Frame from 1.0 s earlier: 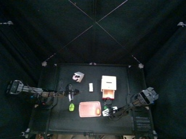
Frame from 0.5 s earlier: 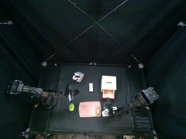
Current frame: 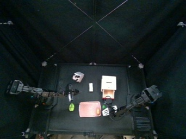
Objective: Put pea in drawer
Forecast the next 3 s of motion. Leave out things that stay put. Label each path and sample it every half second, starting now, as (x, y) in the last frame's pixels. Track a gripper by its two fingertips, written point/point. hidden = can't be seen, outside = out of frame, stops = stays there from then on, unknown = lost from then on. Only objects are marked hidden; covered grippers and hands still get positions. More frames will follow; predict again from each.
green pea pod: (105, 108) (107, 103) (107, 96) (107, 92) (108, 92) (107, 93) (106, 94)
right gripper: (103, 110)/(106, 108) (106, 105)/(109, 103) (105, 97)/(109, 95) (105, 94)/(108, 92) (107, 93)/(110, 92) (106, 95)/(110, 92) (105, 95)/(110, 92)

